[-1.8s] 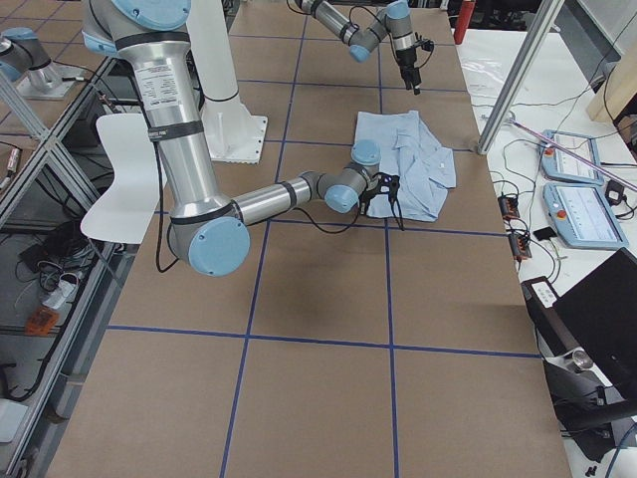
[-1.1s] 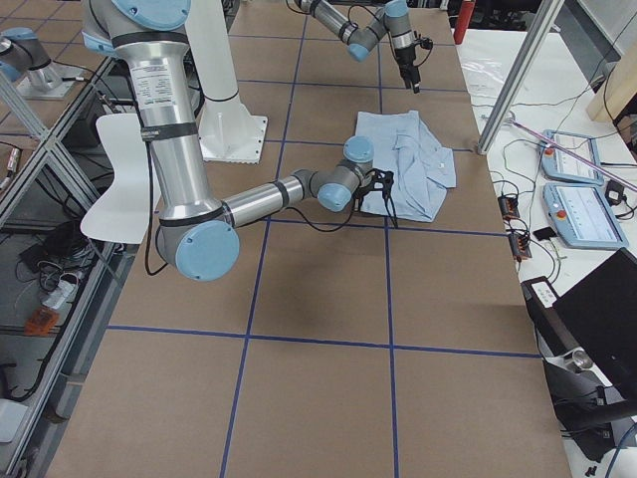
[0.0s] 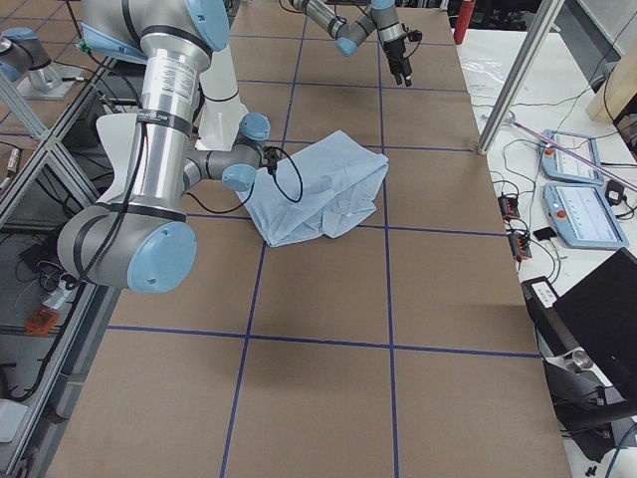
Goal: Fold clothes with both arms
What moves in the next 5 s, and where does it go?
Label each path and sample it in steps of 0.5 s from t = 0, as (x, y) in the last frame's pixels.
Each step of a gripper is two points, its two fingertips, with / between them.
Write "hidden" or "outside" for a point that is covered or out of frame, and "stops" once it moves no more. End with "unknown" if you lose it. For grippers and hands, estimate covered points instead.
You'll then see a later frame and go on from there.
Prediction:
light blue shirt: (315, 189) (309, 190) (303, 191) (298, 191) (298, 191) (298, 191) (298, 191) (299, 190) (323, 178) (346, 167) (363, 161)
robot's left gripper: (401, 85)/(409, 87) (391, 90)/(398, 92) (361, 108)/(369, 113) (342, 122)/(349, 129) (334, 127)/(340, 135) (328, 131)/(333, 138) (329, 136)/(330, 138) (340, 132)/(340, 132) (363, 118)/(363, 118) (397, 117)/(397, 117) (424, 117)/(424, 117)
robot's right gripper: (237, 182)/(237, 182) (227, 171)/(227, 178) (279, 146)/(279, 170) (304, 139)/(303, 165) (306, 140)/(305, 166) (307, 141)/(305, 167) (309, 141)/(308, 167) (314, 142)/(311, 169) (317, 142)/(314, 168) stops

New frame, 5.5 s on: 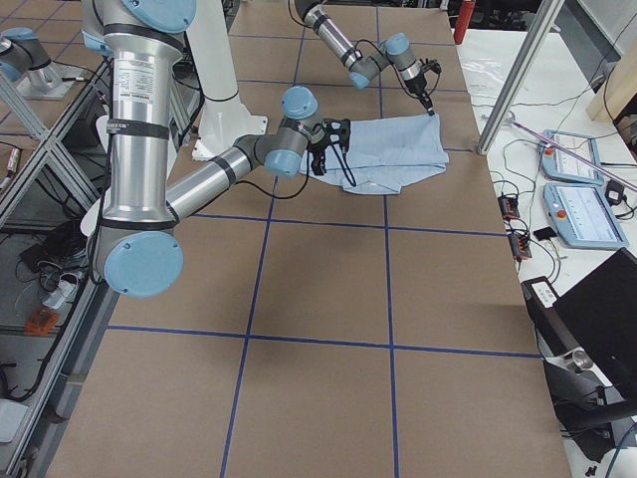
robot's left gripper: (432, 115)/(432, 115) (433, 107)/(438, 112) (419, 98)/(424, 105) (398, 82)/(401, 89) (392, 81)/(395, 88) (389, 85)/(391, 92) (385, 89)/(387, 96) (382, 93)/(385, 100) stops
robot's right gripper: (326, 145)/(324, 171) (336, 144)/(334, 170) (341, 136)/(342, 157) (330, 137)/(336, 153) (317, 147)/(325, 159) (312, 154)/(321, 165) (313, 157)/(322, 168) (317, 163)/(327, 174) (318, 185)/(328, 196) (331, 172)/(342, 184) (345, 150)/(356, 161)

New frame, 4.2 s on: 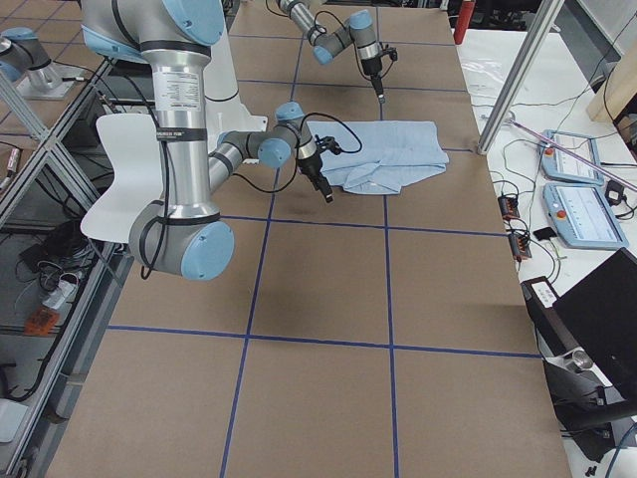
robot's right gripper: (319, 189)/(330, 201) (337, 162)/(348, 174) (347, 148)/(358, 159) (349, 148)/(360, 158) (349, 149)/(360, 159) (349, 152)/(360, 161) (350, 150)/(361, 160) (349, 152)/(360, 162) stops

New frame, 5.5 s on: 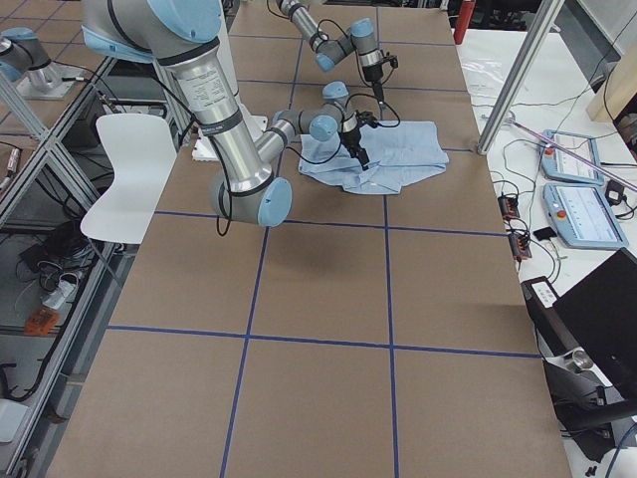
robot's right gripper: (354, 159)/(365, 169) (361, 169)/(372, 179) (369, 181)/(383, 194) (373, 161)/(386, 174) (382, 149)/(394, 160) (375, 153)/(387, 163) (374, 159)/(386, 168) (377, 163)/(389, 173) (391, 173)/(404, 184) (403, 190)/(417, 203) (402, 169)/(413, 184)

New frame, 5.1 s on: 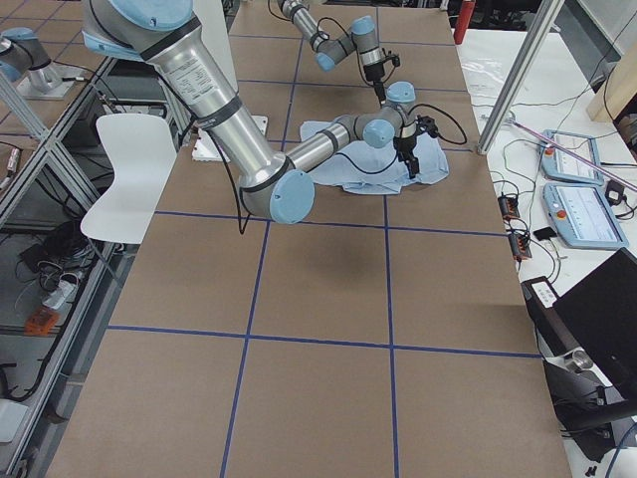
robot's left gripper: (383, 104)/(385, 110) (361, 97)/(364, 102) (312, 112)/(316, 119) (301, 122)/(306, 130) (305, 122)/(309, 129) (307, 124)/(311, 130) (308, 127)/(311, 132) (310, 128)/(311, 129) stops
robot's right gripper: (401, 160)/(411, 176) (372, 150)/(377, 170) (350, 156)/(348, 176) (347, 155)/(344, 176) (346, 155)/(344, 176) (346, 156)/(343, 177) (345, 157)/(343, 178) (344, 157)/(342, 177) (334, 153)/(328, 173) (317, 152)/(306, 168) (312, 157)/(298, 170)

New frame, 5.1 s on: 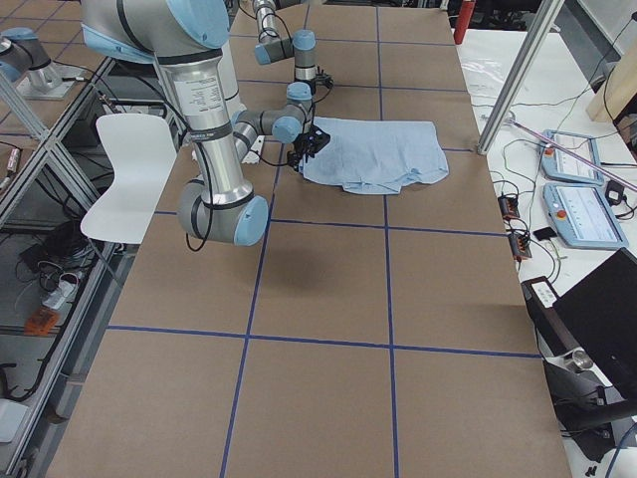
light blue shirt: (374, 155) (374, 155) (374, 155) (374, 154) (373, 154) (358, 151) (330, 147) (329, 146) (333, 146) (340, 148) (344, 149)
robot's left gripper: (308, 125)/(308, 125) (308, 125)/(308, 125) (308, 125)/(308, 125) (309, 125)/(309, 125) (310, 123)/(311, 124) (302, 111)/(302, 111) (283, 95)/(283, 95) (277, 85)/(277, 86) (303, 88)/(304, 89) (332, 89)/(332, 89) (350, 101)/(350, 101)
robot's right gripper: (311, 158)/(297, 171) (309, 159)/(295, 172) (307, 162)/(296, 171) (302, 165)/(302, 166) (304, 157)/(304, 157) (295, 143)/(295, 143) (269, 120)/(269, 120) (274, 119)/(273, 119) (306, 123)/(306, 123) (334, 129)/(334, 130) (355, 132)/(355, 133)

